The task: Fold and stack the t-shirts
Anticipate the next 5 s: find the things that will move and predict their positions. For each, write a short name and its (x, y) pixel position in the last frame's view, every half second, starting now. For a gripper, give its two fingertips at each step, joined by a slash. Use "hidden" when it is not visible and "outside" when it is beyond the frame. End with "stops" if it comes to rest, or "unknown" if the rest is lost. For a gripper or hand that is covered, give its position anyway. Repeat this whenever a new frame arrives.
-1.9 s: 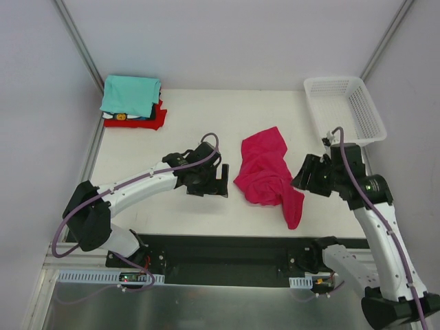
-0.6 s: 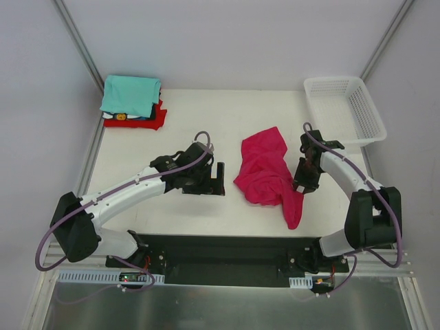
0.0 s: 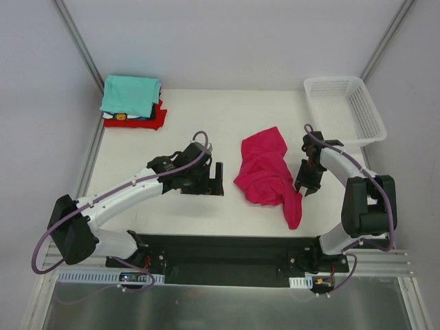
magenta t-shirt: (267, 175) (267, 174) (265, 173) (265, 172) (265, 173) (265, 173) (265, 172) (265, 166) (271, 160) (269, 165) (263, 173)
robot's left gripper: (200, 192)/(223, 193) (199, 192)/(222, 193) (198, 193)/(221, 194) (198, 192)/(221, 193) (199, 191)/(222, 192) (199, 190)/(222, 191) (199, 190)/(222, 191) (199, 191)/(222, 192) (199, 191)/(222, 192) (200, 190)/(224, 191) (182, 177)/(206, 175)
robot's right gripper: (299, 192)/(305, 194) (296, 194)/(301, 196) (289, 190)/(293, 191) (289, 179)/(289, 179) (294, 155)/(296, 155) (284, 179)/(293, 181) (283, 179)/(284, 179) (284, 154)/(284, 154) (310, 114)/(310, 114) (266, 145)/(266, 145) (253, 176)/(253, 176)

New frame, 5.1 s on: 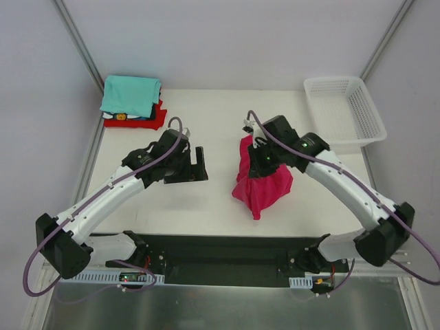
magenta t-shirt: (262, 175) (260, 177) (258, 179) (257, 179) (257, 179) (257, 179) (257, 179) (257, 179) (257, 179) (258, 177) (262, 164)
robot's left gripper: (183, 179)/(207, 177) (182, 183)/(205, 181) (168, 182)/(192, 178) stops
robot's right gripper: (250, 176)/(250, 176) (237, 173)/(247, 170) (250, 200)/(270, 194) (259, 214)/(277, 213) (258, 220)/(272, 220) (252, 220)/(265, 220) (251, 223)/(263, 223) (252, 223)/(261, 223) (255, 223)/(257, 223) (253, 206)/(253, 206) (266, 126)/(266, 126)

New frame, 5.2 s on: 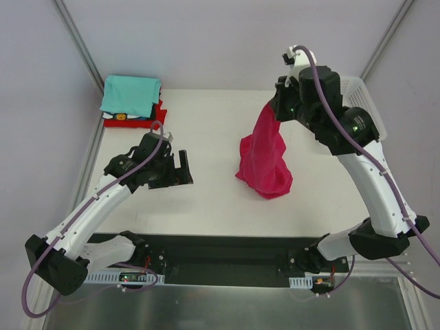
magenta t-shirt: (264, 158) (281, 125) (298, 99) (258, 138) (243, 139) (290, 125) (288, 100) (267, 134) (277, 145) (274, 132) (269, 136)
robot's left gripper: (169, 184)/(192, 181) (169, 186)/(192, 182) (170, 186)/(193, 183) (170, 189)/(192, 185) (175, 189)/(197, 185) (175, 190)/(197, 186) (175, 190)/(197, 186) (175, 190)/(197, 186) (178, 191)/(200, 188) (189, 196)/(211, 195) (189, 195)/(212, 194)
robot's right gripper: (273, 102)/(273, 102) (309, 49)/(309, 49) outside (274, 36)/(274, 36) (319, 34)/(319, 34) (323, 23)/(323, 23) (287, 26)/(287, 26) (313, 24)/(313, 24) (297, 57)/(297, 57) (298, 41)/(298, 41) (323, 82)/(323, 82)

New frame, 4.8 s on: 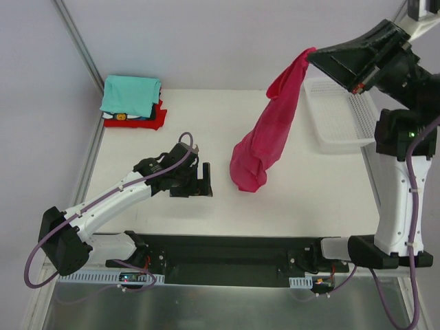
magenta t-shirt: (267, 129) (273, 152) (276, 164) (274, 152) (274, 154) (275, 156) (275, 157) (274, 160) (276, 163) (276, 166) (262, 172)
robot's left gripper: (189, 195)/(212, 194) (190, 195)/(212, 195) (190, 196)/(212, 194) (214, 205)/(236, 210) (240, 182)/(259, 189) (247, 182)/(262, 185) (249, 180)/(263, 182) (246, 175)/(260, 177) (249, 180)/(258, 181) (252, 183)/(253, 183) (240, 165)/(240, 165)
robot's right gripper: (308, 54)/(308, 54) (315, 72)/(315, 72) (292, 77)/(292, 77) (293, 81)/(293, 81) (293, 103)/(293, 103) (296, 106)/(296, 106) (298, 110)/(298, 110) (301, 112)/(301, 112) (303, 113)/(303, 113) (301, 114)/(301, 114) (297, 119)/(297, 119)

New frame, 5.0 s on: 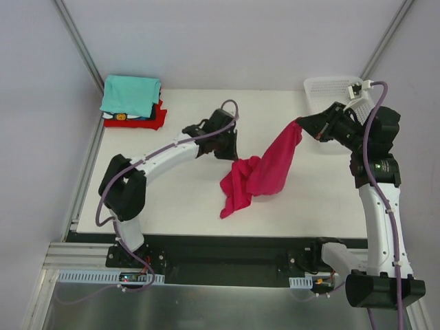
magenta t-shirt: (261, 173) (258, 162) (252, 153) (250, 151) (258, 157) stops
robot's left gripper: (237, 159)/(237, 159) (192, 132)/(192, 132) (159, 135)/(160, 134) (153, 139)/(154, 138) (176, 140)/(177, 140) (185, 114)/(186, 113) (191, 122)/(206, 117) (228, 147)/(239, 146) (211, 143)/(222, 143) (208, 148)/(219, 147) (210, 152)/(220, 152)
robot's right gripper: (298, 119)/(298, 119) (329, 104)/(329, 104) (349, 103)/(349, 103) (347, 104)/(347, 104) (343, 106)/(343, 106) (340, 108)/(340, 108) (331, 109)/(331, 109) (325, 110)/(325, 110) stops

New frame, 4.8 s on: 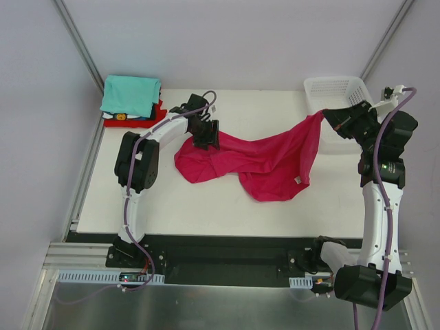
magenta t-shirt: (256, 160) (256, 160) (256, 161) (253, 155) (246, 139) (243, 119) (251, 112) (241, 127) (233, 145) (227, 153) (222, 156)
robot's left gripper: (209, 149)/(219, 149) (210, 155)/(219, 154) (215, 153)/(217, 153) (213, 144)/(213, 144) (188, 89)/(188, 89) (150, 85)/(150, 85) (152, 86)/(153, 86) (157, 92)/(158, 92) (178, 113)/(178, 113) stops
robot's right gripper: (324, 111)/(324, 111) (324, 111)/(324, 111) (324, 111)/(324, 111) (314, 117)/(314, 117) (317, 85)/(317, 85) (345, 73)/(345, 73) (349, 53)/(349, 53) (320, 76)/(320, 76) (256, 134)/(256, 134) (209, 172)/(209, 172) (212, 174)/(219, 174)

